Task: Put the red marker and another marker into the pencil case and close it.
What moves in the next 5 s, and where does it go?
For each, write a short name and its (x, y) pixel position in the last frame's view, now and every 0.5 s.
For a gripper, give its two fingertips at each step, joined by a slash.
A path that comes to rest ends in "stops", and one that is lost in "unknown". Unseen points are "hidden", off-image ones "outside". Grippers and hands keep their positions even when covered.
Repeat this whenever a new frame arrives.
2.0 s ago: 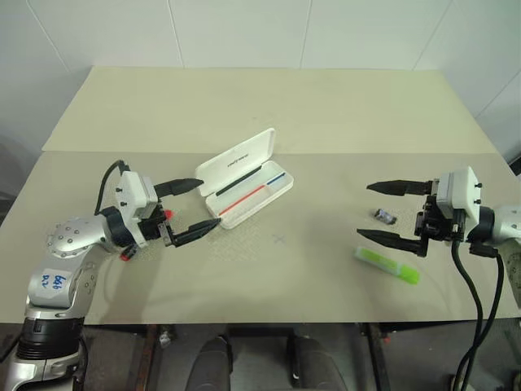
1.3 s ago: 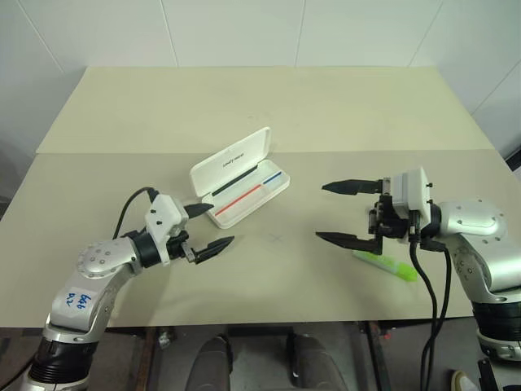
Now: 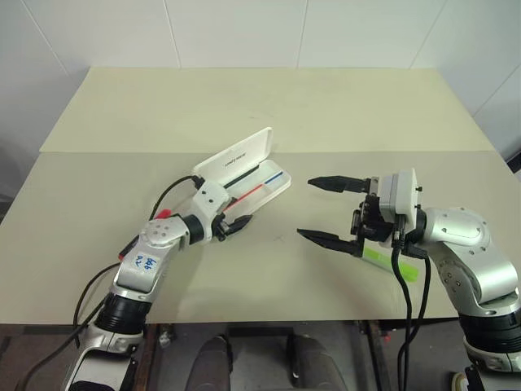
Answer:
white pencil case: (241, 178) (239, 176) (236, 177) (254, 200) (275, 216) (281, 220) (278, 219) (276, 220) (272, 221) stops
left gripper: (237, 199)/(252, 216) (240, 208)/(255, 225) (239, 212)/(245, 219) (246, 232)/(249, 238) (256, 247)/(258, 254) (260, 250)/(260, 264) (264, 242)/(265, 264) (225, 232)/(236, 265) (153, 233)/(177, 262) (106, 234)/(139, 258) (127, 229)/(157, 245)
right gripper: (308, 182)/(296, 230) (308, 178)/(296, 226) (308, 175)/(295, 223) (332, 199)/(322, 243) (348, 212)/(338, 255) (345, 211)/(334, 254) (338, 210)/(327, 253) (326, 205)/(317, 250) (309, 196)/(303, 245) (299, 188)/(295, 239) (305, 181)/(296, 230)

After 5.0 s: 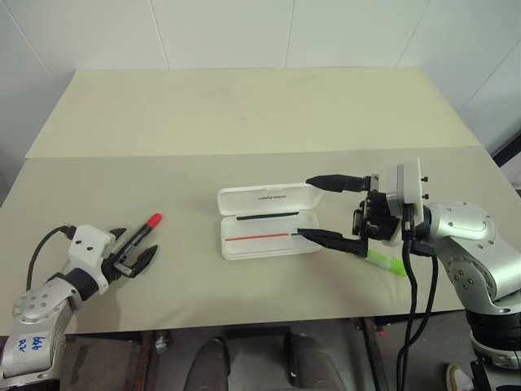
black marker with red cap: (136, 240) (141, 245) (157, 261) (192, 256) (233, 241) (259, 233) (261, 226) stops
left gripper: (127, 229)/(157, 245) (139, 239)/(153, 245) (158, 257)/(167, 265) (195, 251)/(200, 261) (237, 235)/(238, 245) (261, 227)/(264, 238) (262, 219)/(266, 232) (268, 218)/(272, 244) (253, 217)/(259, 251) (237, 217)/(245, 259) (233, 216)/(240, 260)
right gripper: (305, 181)/(296, 230) (306, 178)/(296, 227) (309, 182)/(300, 230) (315, 182)/(302, 229) (319, 179)/(303, 225) (319, 179)/(301, 223) (320, 176)/(300, 221) (320, 175)/(300, 220) (345, 194)/(327, 235) (370, 214)/(354, 250) (380, 231)/(369, 262)

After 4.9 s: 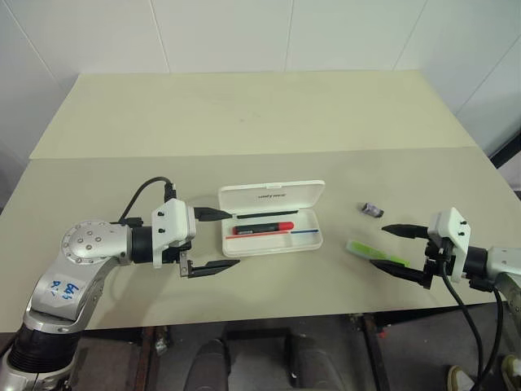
green highlighter: (378, 257) (378, 257) (373, 255) (319, 239) (271, 240) (250, 247) (245, 244) stops
left gripper: (233, 216)/(240, 261) (233, 214)/(240, 259) (225, 213)/(231, 258) (209, 220)/(213, 267) (199, 226)/(205, 271) (198, 227)/(203, 272) (198, 226)/(204, 271) (200, 224)/(206, 270) (204, 222)/(208, 268) stops
right gripper: (381, 228)/(370, 261) (378, 240)/(368, 266) (373, 246)/(366, 261) (318, 230)/(317, 248) (269, 231)/(271, 250) (247, 240)/(250, 257) (244, 235)/(245, 252) (243, 233)/(243, 251) (243, 233)/(243, 251) (236, 224)/(245, 262) (266, 241)/(278, 284)

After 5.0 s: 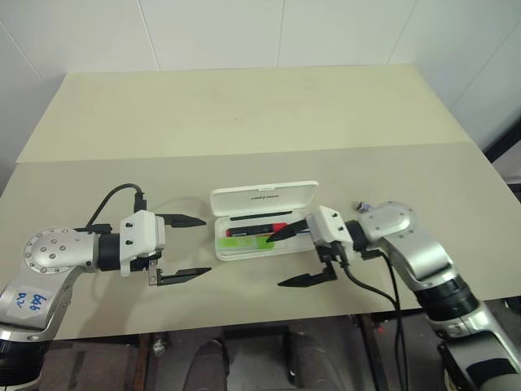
small purple eraser: (366, 209) (366, 209) (366, 209) (367, 209) (368, 210) (370, 210) (370, 210) (370, 210) (370, 210) (370, 212) (340, 217)
left gripper: (207, 223)/(212, 268) (199, 230)/(202, 258) (192, 237)/(193, 249) (197, 242)/(197, 245) (210, 242)/(210, 245) (221, 242)/(221, 245) (220, 217)/(224, 245) (243, 209)/(252, 256) (249, 204)/(257, 252) (244, 207)/(251, 254) (234, 214)/(240, 260)
right gripper: (266, 241)/(278, 284) (292, 224)/(296, 265) (317, 206)/(315, 246) (327, 201)/(322, 239) (326, 203)/(320, 243) (325, 205)/(319, 245) (347, 210)/(338, 244) (379, 192)/(361, 216) (369, 197)/(353, 215) (363, 204)/(356, 214) (331, 212)/(329, 222)

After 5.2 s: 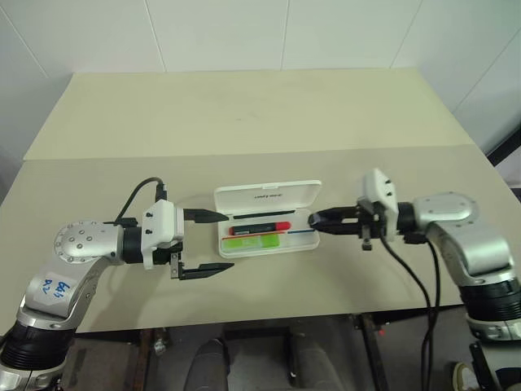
white pencil case: (268, 220) (268, 220) (268, 220) (268, 220) (268, 220) (268, 220) (268, 222) (270, 231) stops
small purple eraser: (321, 219) (299, 235) (300, 239) (300, 239) (300, 239) (300, 239) (300, 239) (300, 239) hidden hidden hidden
left gripper: (229, 218)/(234, 264) (230, 218)/(235, 264) (231, 218)/(237, 265) (229, 217)/(234, 263) (204, 209)/(214, 243) (201, 208)/(201, 211) (217, 179)/(218, 183) (244, 214)/(244, 218) (249, 240)/(249, 244) (253, 231)/(253, 234) (247, 225)/(249, 243)
right gripper: (312, 215)/(310, 226) (290, 231)/(289, 241) (294, 221)/(296, 251) (316, 218)/(320, 257) (337, 202)/(332, 245) (322, 205)/(320, 253) (320, 199)/(317, 245) (320, 196)/(313, 241) (321, 194)/(313, 239) stops

